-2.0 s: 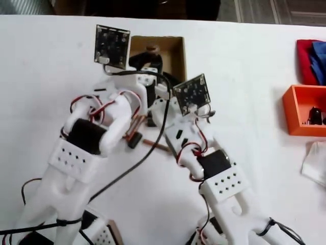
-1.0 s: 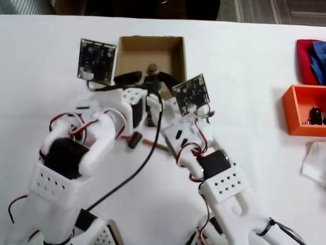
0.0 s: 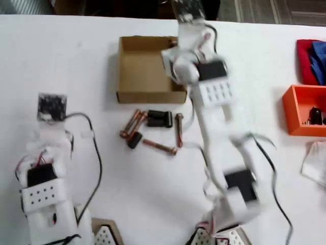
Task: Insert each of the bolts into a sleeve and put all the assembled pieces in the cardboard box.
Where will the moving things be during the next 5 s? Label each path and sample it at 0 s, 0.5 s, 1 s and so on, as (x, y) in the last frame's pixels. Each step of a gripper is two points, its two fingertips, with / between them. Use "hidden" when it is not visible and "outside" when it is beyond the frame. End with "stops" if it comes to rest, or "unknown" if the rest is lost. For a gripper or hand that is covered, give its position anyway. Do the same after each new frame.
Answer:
copper bolt: (175, 50) (172, 71) (175, 77) (174, 81) (173, 81) hidden hidden hidden (175, 77) stops
black sleeve: hidden hidden hidden hidden hidden hidden hidden (168, 83) (174, 82) stops
left gripper: (56, 137)/(70, 137) (59, 149)/(73, 149) stops
right gripper: (172, 55)/(181, 53) (169, 72)/(178, 70) (171, 76)/(180, 74) (170, 81)/(179, 79) (169, 83)/(178, 81) (168, 85)/(179, 82) (167, 85)/(180, 83) (168, 82)/(181, 79) (187, 72)/(200, 71) (194, 83)/(205, 83) (190, 83)/(201, 83)

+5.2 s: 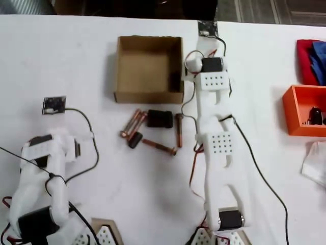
copper bolt: (160, 147) (160, 147) (160, 147) (160, 147) (160, 147) (160, 147) (161, 148) (162, 149) (164, 151) stops
left gripper: (59, 149)/(73, 147) (59, 149)/(73, 147) (59, 149)/(73, 147) (43, 158)/(56, 153) (18, 171)/(29, 162) stops
right gripper: (188, 83)/(199, 83) (198, 80)/(208, 80) (212, 71)/(223, 72) (185, 79)/(197, 79) (140, 113)/(153, 112) (128, 133)/(142, 130) (128, 138)/(142, 135) (130, 141)/(142, 137) (131, 144)/(141, 139) stops

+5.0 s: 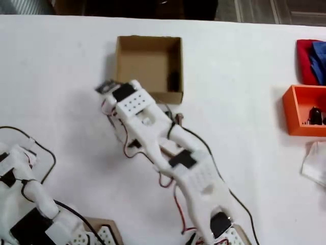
black sleeve: (137, 141) hidden (262, 114) (292, 130) (306, 135) stops
left gripper: (17, 172)/(28, 162) (34, 143)/(48, 139) (113, 125)/(119, 140) (159, 140)/(158, 160) (165, 141)/(163, 158) (168, 145)/(166, 160) (171, 146)/(168, 160) (172, 146)/(170, 156) (172, 149)/(171, 156) stops
right gripper: (132, 143)/(142, 137) (177, 110)/(187, 107) (257, 113)/(267, 115) (288, 127)/(297, 132) (302, 132)/(310, 138) stops

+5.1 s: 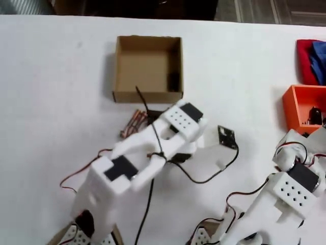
black sleeve: (306, 136) (293, 133) (254, 119) (198, 101) (165, 94) (168, 95) (176, 92) (176, 93) hidden hidden hidden
copper bolt: (164, 152) hidden hidden (87, 93) (83, 85) (104, 64) (157, 63) (167, 66) (171, 69) (174, 72) (175, 83)
left gripper: (172, 147)/(173, 154) (149, 133)/(151, 139) (104, 109)/(111, 111) (81, 88)/(90, 88) (70, 78)/(81, 76) (93, 56)/(102, 54) (150, 55)/(159, 55) (159, 57)/(169, 58) (164, 61)/(174, 62) (169, 64)/(178, 66) (167, 78)/(177, 82)
right gripper: (302, 133)/(310, 139) (289, 131)/(298, 136) (248, 119)/(258, 121) (192, 103)/(204, 102) (160, 95)/(171, 93) (163, 96)/(174, 94) (171, 94)/(182, 91) stops

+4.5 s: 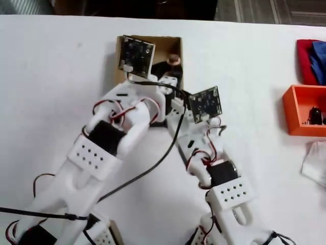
black sleeve: hidden hidden (180, 94) (184, 91) (190, 79) hidden hidden hidden hidden hidden hidden
copper bolt: (174, 72) (175, 83) (180, 91) (184, 87) (188, 75) (178, 72) (167, 73) (162, 80) (162, 81) (162, 82) hidden
left gripper: (169, 64)/(178, 66) (167, 78)/(177, 82) (158, 85)/(173, 91) (112, 91)/(138, 96) (57, 134)/(73, 136) (63, 151)/(79, 153) (66, 152)/(81, 153) stops
right gripper: (170, 95)/(181, 92) (171, 95)/(182, 92) (175, 94)/(187, 91) (178, 91)/(190, 88) (183, 78)/(194, 75) (174, 71)/(183, 69) (163, 73)/(173, 71) (158, 78)/(168, 76) (158, 80)/(168, 78) (158, 84)/(168, 82) (157, 86)/(168, 84)

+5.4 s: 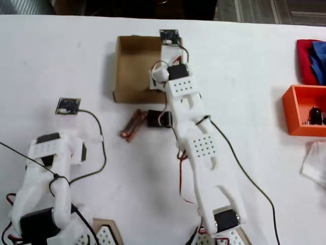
black sleeve: (155, 122) (155, 122) (155, 122) (155, 122) (155, 122) (155, 122) (155, 122) (155, 122) (155, 123) (151, 127) (150, 128)
right gripper: (156, 85)/(170, 83) (159, 75)/(173, 72) (158, 69)/(172, 66) (162, 86)/(176, 83) (159, 110)/(173, 107) (161, 115)/(175, 111) (162, 114)/(176, 111) (162, 114)/(176, 111) (162, 118)/(176, 115) (162, 123)/(175, 120) (165, 123)/(174, 120)

